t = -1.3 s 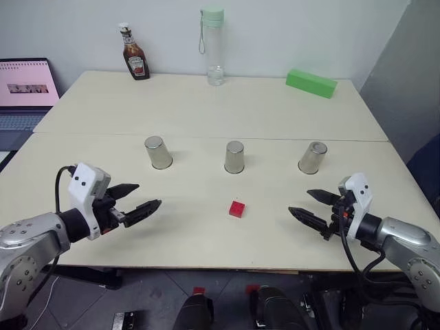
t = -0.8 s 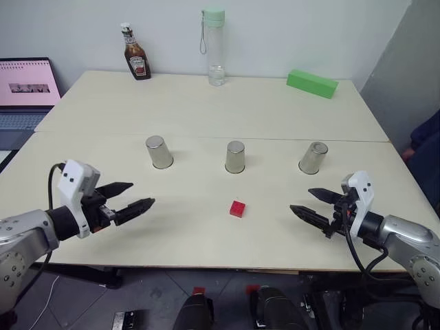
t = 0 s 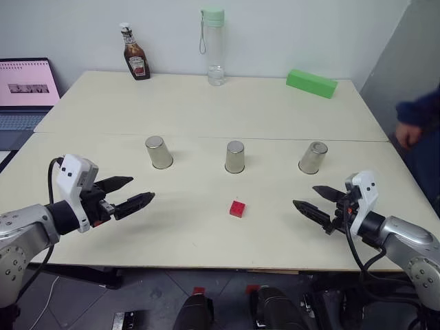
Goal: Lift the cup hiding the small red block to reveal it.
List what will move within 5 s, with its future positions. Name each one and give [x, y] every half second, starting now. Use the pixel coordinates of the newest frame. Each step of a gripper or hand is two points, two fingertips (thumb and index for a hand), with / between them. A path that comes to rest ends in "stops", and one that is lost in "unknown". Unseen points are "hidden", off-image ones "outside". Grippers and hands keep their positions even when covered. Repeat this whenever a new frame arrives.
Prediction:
small red block: [237, 209] [237, 209] hidden hidden hidden hidden hidden hidden hidden hidden [169, 159]
steel cup: [235, 157] [238, 167] [238, 180] [237, 169] [237, 158] [173, 146] [165, 152] [166, 153] [166, 153] [166, 153] [133, 142]
steel cup: [159, 153] [159, 153] [159, 153] [159, 153] [159, 153] [236, 157] stops
left gripper: [134, 178]/[155, 194] [135, 177]/[156, 193] [135, 178]/[157, 194] [135, 178]/[156, 193] [135, 177]/[156, 193] [133, 179]/[155, 196] [127, 174]/[150, 190] [127, 159]/[154, 171] [144, 151]/[169, 156] [153, 148]/[177, 151] [120, 137]/[144, 139]
right gripper: [312, 187]/[293, 201] [313, 187]/[293, 201] [313, 186]/[294, 200] [313, 185]/[293, 198] [313, 184]/[293, 197] [313, 184]/[292, 195] [312, 181]/[292, 194] [280, 180]/[268, 206] [272, 176]/[261, 204] [275, 171]/[263, 197] [276, 166]/[262, 192]
hand on the left: [410, 144]/[404, 147] [283, 156]/[259, 161] [250, 186]/[225, 190] [248, 175]/[225, 178] [247, 166]/[225, 168] [182, 155]/[163, 151] [202, 149]/[180, 140] [373, 141]/[359, 136] outside outside outside
hand on the right: outside outside outside [241, 101]/[212, 72] [161, 151]/[142, 150] [241, 151]/[225, 157] [243, 151]/[225, 157] outside outside outside outside

